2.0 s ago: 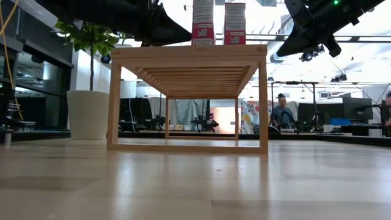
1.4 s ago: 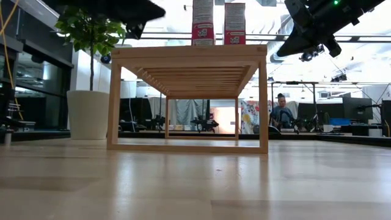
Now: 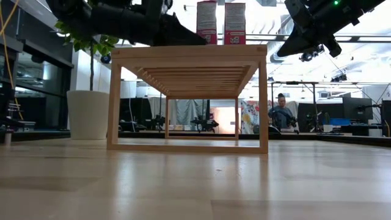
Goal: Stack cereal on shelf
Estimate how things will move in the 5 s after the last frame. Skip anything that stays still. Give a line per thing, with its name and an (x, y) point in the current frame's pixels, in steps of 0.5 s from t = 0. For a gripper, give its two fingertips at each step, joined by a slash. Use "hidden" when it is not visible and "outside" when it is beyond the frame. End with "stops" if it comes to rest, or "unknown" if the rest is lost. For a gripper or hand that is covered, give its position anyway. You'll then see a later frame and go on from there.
robot's left gripper: (207, 37)/(207, 37) outside outside outside outside outside stops
robot's right gripper: (278, 54)/(278, 54) (277, 50)/(277, 50) (261, 23)/(267, 33) outside outside outside outside outside outside outside outside

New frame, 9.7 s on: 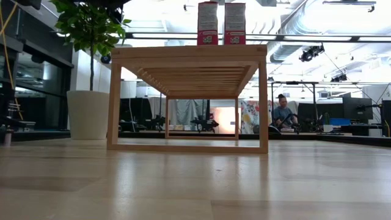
yellow Pops cereal box: hidden hidden hidden (361, 144) (353, 144) (349, 144) (349, 144) (352, 138) (356, 127) (359, 123) (360, 123)
robot's right gripper: outside outside outside outside outside (364, 106)/(364, 106) (376, 102)/(376, 102) (381, 129)/(381, 129) outside outside outside

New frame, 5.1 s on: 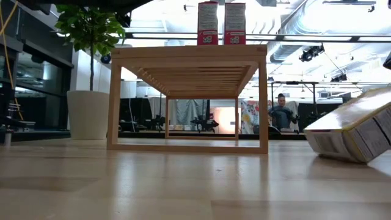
red cereal box: (208, 25) (208, 25) (208, 25) (209, 25) (235, 24) (235, 24) (235, 24) (235, 24) hidden (233, 27) (232, 27)
red cereal box: (235, 25) (235, 25) (235, 25) (236, 26) (265, 26) (267, 27) (266, 27) (266, 27) (265, 28) stops
wooden shelf: (189, 99) (189, 99) (189, 99) (200, 99) (227, 98) stops
yellow Pops cereal box: (360, 123) (348, 109) (340, 105) (336, 105) (335, 105) (335, 105) (335, 105) (334, 104) (330, 104) (321, 104) (320, 105)
robot's left gripper: outside outside outside (161, 23)/(161, 23) (175, 14)/(175, 14) outside (160, 9)/(160, 9) (290, 62)/(290, 62) (294, 77)/(294, 77) (293, 81)/(293, 81) (269, 81)/(269, 81)
robot's right gripper: outside (371, 97)/(371, 97) (347, 86)/(347, 86) (343, 83)/(343, 83) (343, 82)/(343, 82) (343, 82)/(343, 82) (343, 82)/(343, 82) (343, 80)/(343, 80) (345, 70)/(345, 70) (336, 71)/(336, 71) (335, 65)/(335, 65)

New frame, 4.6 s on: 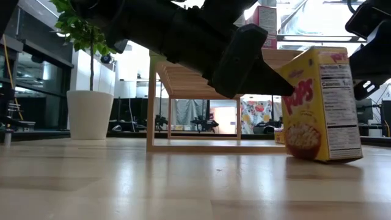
yellow Pops cereal box: (320, 105) (320, 105) (321, 105) (322, 105) (322, 105) (322, 105) (322, 105) hidden hidden hidden (249, 7)
robot's left gripper: (293, 81)/(293, 81) (253, 81)/(253, 81) outside outside outside outside outside outside outside outside outside
robot's right gripper: (336, 72)/(336, 72) (337, 62)/(337, 62) outside outside outside/(336, 6) (292, 49)/(329, 50) (293, 85)/(327, 77) (316, 82)/(330, 77) outside outside (237, 28)/(246, 29)

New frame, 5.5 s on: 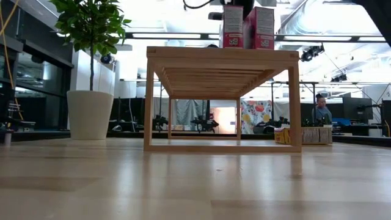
robot's right gripper: (232, 49)/(241, 50) (229, 56)/(238, 57) (228, 55)/(239, 56) (227, 53)/(242, 53) (229, 49)/(243, 50) (232, 40)/(246, 42) (239, 28)/(253, 29) (244, 26)/(253, 25) (311, 40)/(311, 40) (294, 97)/(294, 97) (290, 116)/(290, 116)

